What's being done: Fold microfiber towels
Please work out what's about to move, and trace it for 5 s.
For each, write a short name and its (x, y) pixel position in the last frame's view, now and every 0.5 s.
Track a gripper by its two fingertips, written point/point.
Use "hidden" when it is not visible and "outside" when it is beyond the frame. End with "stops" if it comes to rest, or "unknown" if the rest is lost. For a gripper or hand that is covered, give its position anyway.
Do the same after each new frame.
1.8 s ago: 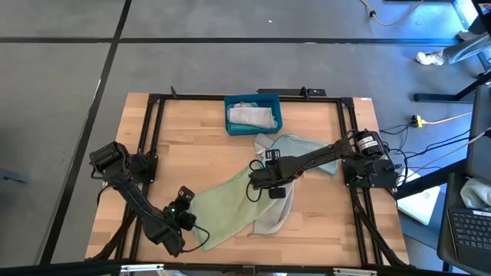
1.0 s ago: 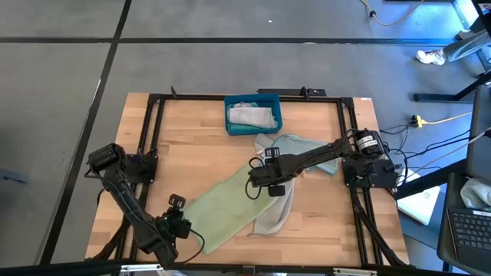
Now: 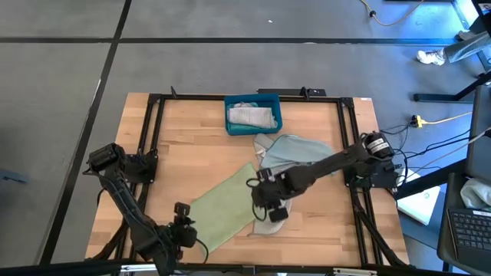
robot's left gripper: (194, 222)/(194, 227) (205, 231)/(205, 237) (210, 228)/(210, 233) (212, 237)/(211, 243) (210, 239)/(210, 244) (211, 238)/(210, 244) (204, 233)/(203, 239) (201, 251)/(198, 257) (208, 243)/(201, 254) (213, 244)/(209, 254) (211, 246)/(207, 253)
robot's right gripper: (262, 202)/(260, 194) (260, 221)/(257, 213) (263, 234)/(260, 226) (263, 236)/(260, 228) (261, 238)/(258, 230) (261, 238)/(258, 230) (242, 248)/(238, 240) (240, 239)/(236, 228) stops

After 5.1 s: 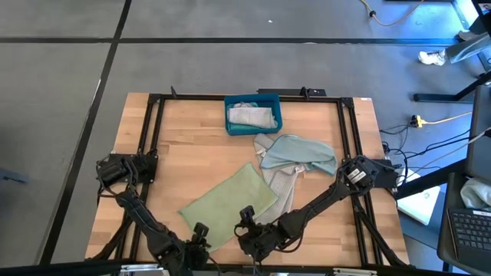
robot's left gripper: (210, 246)/(208, 253) (209, 251)/(209, 251) (215, 240)/(215, 240) (217, 236)/(217, 236) (217, 237)/(217, 237) (208, 231)/(207, 233) (193, 235)/(191, 242) (188, 223)/(185, 233) (194, 220)/(192, 230) (193, 215)/(192, 224) (190, 210)/(190, 210)
robot's right gripper: (239, 237)/(236, 226) (233, 241)/(229, 229) (224, 252)/(220, 239) (220, 246)/(217, 233) (214, 243)/(212, 233) (214, 234)/(214, 234) (215, 237)/(215, 236) (214, 238)/(213, 237) (214, 240)/(214, 239) (214, 240)/(214, 240) (218, 232)/(218, 232)

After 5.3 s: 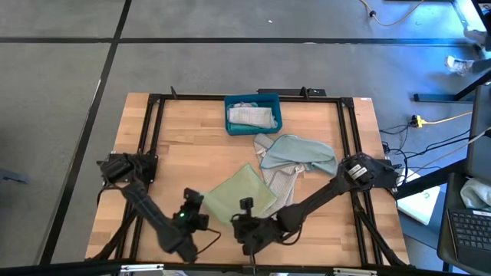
light green towel: (238, 196) (246, 190) (249, 192) (250, 191) (250, 190) stops
robot's left gripper: (202, 197)/(202, 197) (226, 175)/(226, 175) (234, 171)/(234, 171) (239, 174)/(239, 175) (242, 168)/(241, 170) (245, 164)/(244, 167) (242, 166)/(242, 169) (232, 172)/(231, 174) (220, 173)/(220, 176) (217, 170)/(216, 173) (217, 170)/(216, 173)
robot's right gripper: (230, 223)/(230, 223) (253, 204)/(253, 204) (265, 196)/(265, 195) (268, 193)/(269, 191) (271, 193)/(271, 193) (276, 191)/(279, 186) (265, 212)/(268, 204) (251, 230)/(255, 222) (249, 222)/(253, 215) (244, 223)/(247, 216) (245, 219)/(246, 216)

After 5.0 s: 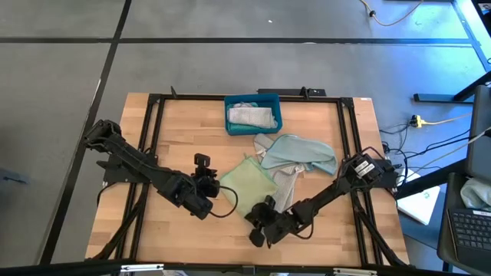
robot's right gripper: (245, 218)/(246, 216) (241, 222)/(245, 214) (239, 217)/(243, 211) (239, 230)/(239, 230) (245, 226)/(246, 221) (249, 222)/(247, 209) (250, 215)/(249, 204) (243, 214)/(241, 205) (243, 213)/(241, 205) (240, 212)/(240, 211) (233, 217)/(233, 217)

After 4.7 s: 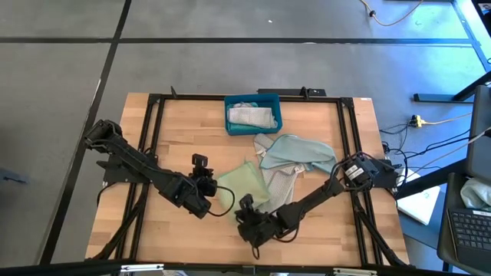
light green towel: (242, 191) (240, 192) (235, 200) (228, 213) (228, 219) stops
robot's left gripper: (213, 170)/(213, 172) (213, 170)/(213, 173) (213, 170)/(213, 173) (213, 171)/(212, 174) (212, 171)/(212, 174) (212, 207)/(211, 210) (211, 235)/(205, 243) (218, 236)/(209, 249) (220, 229)/(212, 241) (219, 230)/(214, 239) (219, 234)/(219, 235)
robot's right gripper: (236, 213)/(236, 213) (233, 216)/(233, 216) (228, 219)/(228, 219) (229, 237)/(229, 236) (235, 247)/(235, 246) (240, 257)/(236, 250) (240, 258)/(235, 249) (241, 252)/(237, 243) (243, 245)/(239, 237) (244, 250)/(241, 241) (248, 252)/(244, 244)

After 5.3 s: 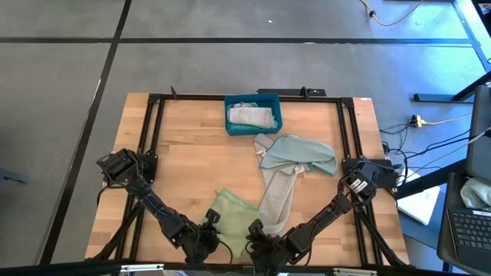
light green towel: (231, 221) (232, 221) (232, 214) (239, 184) (249, 145) (249, 122) (247, 113) (243, 113) (242, 113) (244, 110) (246, 108)
robot's left gripper: (219, 234)/(219, 235) (218, 236)/(218, 236) (222, 218)/(222, 218) (229, 176)/(229, 177) (237, 133)/(237, 133) (236, 106)/(236, 106) (234, 102)/(234, 102) (231, 100)/(231, 100) (231, 102)/(231, 102) (231, 102)/(231, 102) (234, 99)/(234, 99)
robot's right gripper: (251, 245)/(247, 237) (247, 240)/(245, 237) (241, 226)/(241, 226) (246, 187)/(246, 185) (268, 144)/(270, 138) (279, 114)/(284, 108) (260, 125)/(262, 116) (238, 125)/(241, 113) (233, 116)/(244, 101) (241, 114)/(246, 105) (253, 98)/(253, 97)

